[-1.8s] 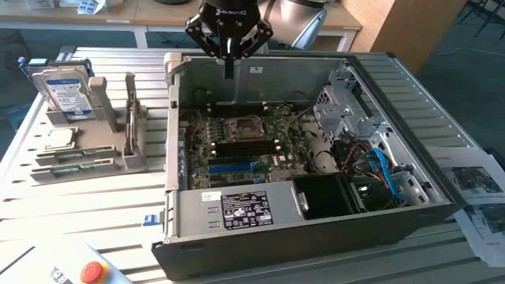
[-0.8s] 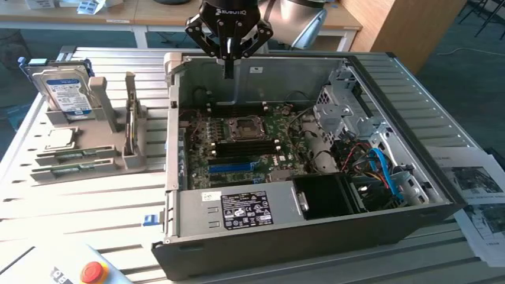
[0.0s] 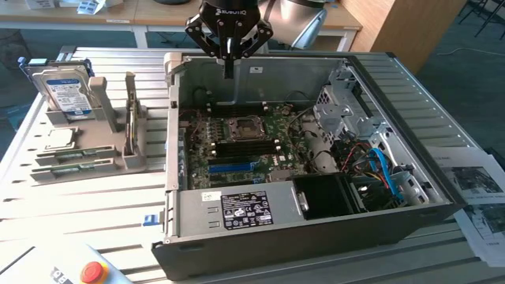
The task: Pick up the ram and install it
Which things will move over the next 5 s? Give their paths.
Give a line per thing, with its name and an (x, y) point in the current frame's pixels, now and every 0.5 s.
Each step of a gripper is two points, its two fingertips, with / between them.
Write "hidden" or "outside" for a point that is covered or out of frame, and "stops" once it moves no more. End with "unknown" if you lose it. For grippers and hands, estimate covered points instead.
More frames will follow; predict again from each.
gripper: (228, 76)/(227, 76) (225, 76)/(225, 76) (221, 77)/(221, 77) (217, 77)/(217, 77) (213, 77)/(212, 77) (205, 77)/(205, 77) (196, 77)/(196, 77) (187, 77)/(187, 77) (177, 77)/(177, 77) (166, 78)/(166, 78) (155, 78)/(155, 78)

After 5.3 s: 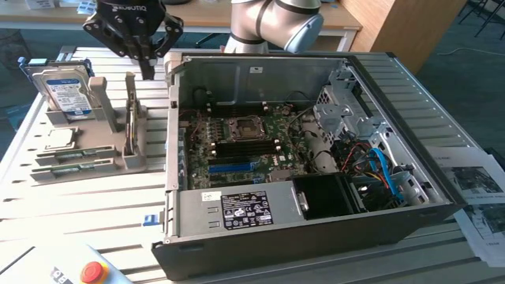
gripper: (149, 78)/(149, 78) (142, 78)/(141, 78) (134, 78)/(134, 78) (124, 78)/(124, 78) (115, 79)/(114, 79) (107, 79)/(107, 79) (105, 79)/(105, 79) (105, 79)/(105, 79) (105, 79)/(105, 79) (105, 79)/(105, 79) (98, 80)/(98, 80)

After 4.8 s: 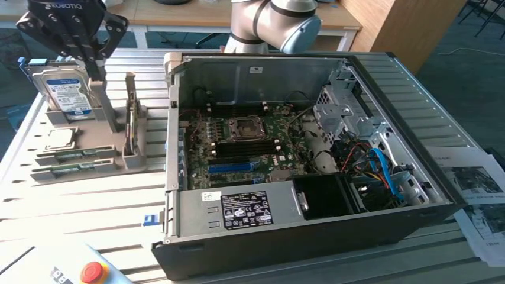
gripper: (101, 79)/(101, 79) (94, 80)/(93, 80) (86, 80)/(86, 80) (78, 80)/(78, 80) (71, 80)/(70, 80) (61, 80)/(61, 80) (52, 80)/(52, 80) (43, 81)/(43, 81) stops

